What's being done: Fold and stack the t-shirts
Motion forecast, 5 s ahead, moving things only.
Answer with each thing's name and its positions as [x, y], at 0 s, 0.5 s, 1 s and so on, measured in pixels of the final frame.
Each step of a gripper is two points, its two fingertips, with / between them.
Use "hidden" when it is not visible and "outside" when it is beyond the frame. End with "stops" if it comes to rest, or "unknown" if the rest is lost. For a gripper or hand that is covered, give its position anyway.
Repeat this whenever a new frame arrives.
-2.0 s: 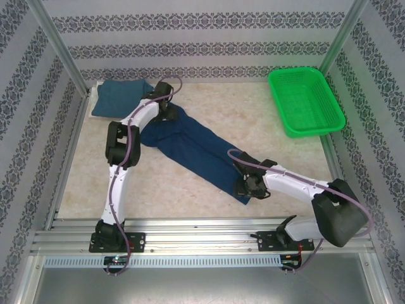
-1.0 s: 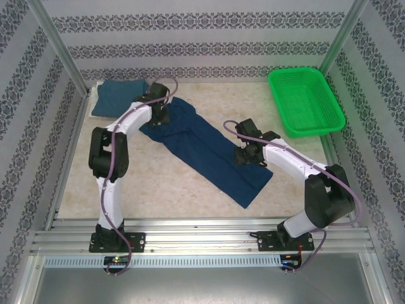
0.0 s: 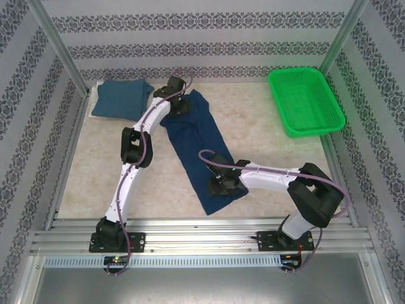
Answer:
robot's left gripper: [173, 112]/[185, 111] [171, 99]/[188, 93] [151, 102]/[160, 99] [158, 113]/[167, 111] [174, 107]/[182, 106] [183, 102]/[195, 98] [161, 90]/[179, 84] [156, 122]/[174, 117] [153, 137]/[171, 132] [157, 167]/[175, 163] [175, 197]/[190, 194]
robot's right gripper: [212, 191]/[222, 190] [198, 173]/[211, 173] [207, 125]/[217, 124] [208, 146]/[218, 146] [206, 174]/[216, 174] [206, 164]/[218, 165] [208, 116]/[218, 117] [207, 110]/[216, 113] [208, 100]/[215, 107] [203, 97]/[211, 104] [229, 164]/[238, 169]

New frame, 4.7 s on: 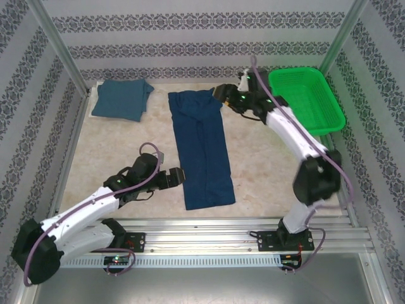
robot's left gripper: [164, 180]/[182, 176] [178, 205]/[191, 203] [177, 207]/[189, 205] [178, 208]/[187, 206] [178, 208]/[188, 206] [179, 207]/[188, 205] [180, 208]/[183, 207] [198, 201]/[199, 200] [197, 202]/[203, 199] [188, 204]/[196, 202] [186, 206]/[194, 204]
robot's right gripper: [215, 95]/[224, 102] [231, 189]/[240, 193] [232, 201]/[240, 204] [232, 201]/[240, 204] [231, 201]/[240, 204] [227, 196]/[236, 198] [229, 197]/[234, 198] [228, 196]/[229, 196] stops

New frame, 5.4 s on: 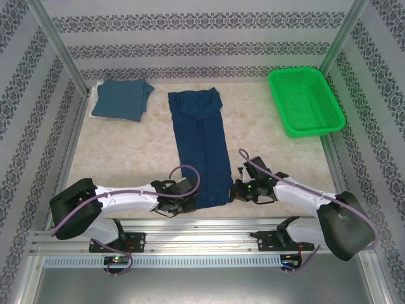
navy blue t-shirt: [201, 148] [201, 147] [201, 144] [200, 137] [199, 131] [198, 126] stops
robot's left gripper: [185, 208]/[193, 207] [193, 204]/[193, 204] [191, 191]/[191, 191] [179, 169]/[180, 169] [177, 148]/[177, 148] [179, 139]/[180, 139] [177, 134]/[178, 133] [176, 132]/[176, 132] [165, 123]/[181, 113] [176, 129]/[177, 128] [185, 139]/[186, 139]
robot's right gripper: [230, 196]/[231, 196] [230, 196]/[231, 197] [230, 189]/[230, 189] [227, 161]/[227, 161] [221, 140]/[221, 140] [221, 129]/[221, 129] [219, 124]/[219, 124] [217, 124]/[217, 124] [218, 110]/[226, 115] [212, 126]/[212, 126] [208, 130]/[208, 130]

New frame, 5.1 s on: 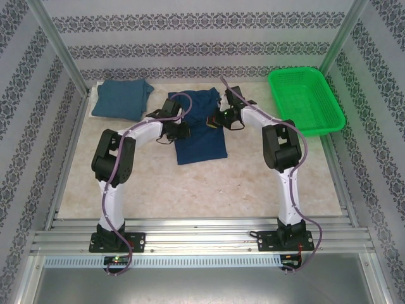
robot's left gripper: [186, 135]/[187, 135] [176, 112]/[188, 110] [166, 131]/[178, 128] [172, 129]/[180, 126] [173, 129]/[181, 126] [171, 130]/[180, 127] [168, 133]/[178, 129] [176, 129]/[177, 129] [177, 123]/[178, 123] [180, 119]/[180, 119] [179, 124]/[180, 124]
robot's right gripper: [208, 124]/[208, 124] [211, 117]/[216, 120] [214, 120]/[221, 123] [209, 117]/[216, 119] [212, 122]/[220, 123] [212, 121]/[212, 121] [210, 120]/[217, 121] [211, 121]/[215, 121] [215, 121]/[215, 121] [220, 112]/[220, 112] [219, 120]/[219, 120]

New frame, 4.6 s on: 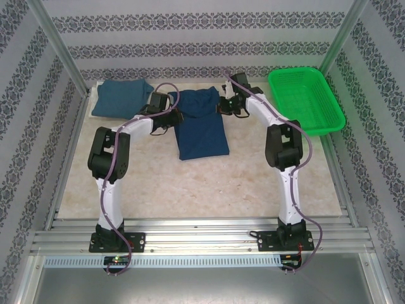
navy blue t-shirt: [199, 123] [197, 123] [196, 123] [196, 123] [196, 123] [196, 123] [196, 123] [196, 123] [196, 123] [194, 125] [194, 135]
robot's left gripper: [180, 119]/[181, 119] [178, 126]/[180, 125] [161, 125]/[178, 118] [167, 162]/[182, 156] [168, 161]/[179, 157] [168, 162]/[174, 159] [172, 158]/[173, 158] [174, 157]/[182, 152] [181, 153]/[187, 148] [182, 155]/[182, 154] [174, 163]/[174, 162]
robot's right gripper: [219, 111]/[219, 111] [219, 119]/[220, 119] [225, 126]/[236, 128] [219, 152]/[230, 153] [213, 147]/[223, 148] [215, 151]/[225, 152] [218, 152]/[218, 152] [217, 152]/[218, 153] [217, 153]/[218, 153] [218, 154]/[218, 154] [219, 165]/[220, 165]

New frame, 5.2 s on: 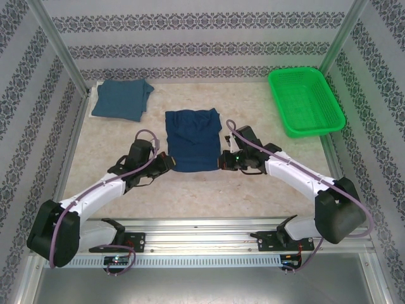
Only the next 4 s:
navy blue t-shirt: [194, 140] [194, 133] [194, 130] [194, 128] [194, 127] [194, 127] [194, 127] [194, 127] [193, 123]
robot's left gripper: [174, 163]/[174, 163] [175, 141]/[175, 141] [170, 127]/[170, 127] [170, 120]/[170, 119] [170, 117]/[170, 117] [161, 117]/[171, 104] [173, 95]/[174, 94] [182, 123]/[184, 122] [169, 113]/[177, 106]
robot's right gripper: [220, 164]/[220, 164] [219, 135]/[219, 135] [215, 116]/[215, 116] [214, 107]/[214, 107] [213, 108]/[213, 108] [213, 99]/[220, 103] [207, 90]/[208, 91] [201, 111]/[201, 111] [202, 101]/[204, 107]

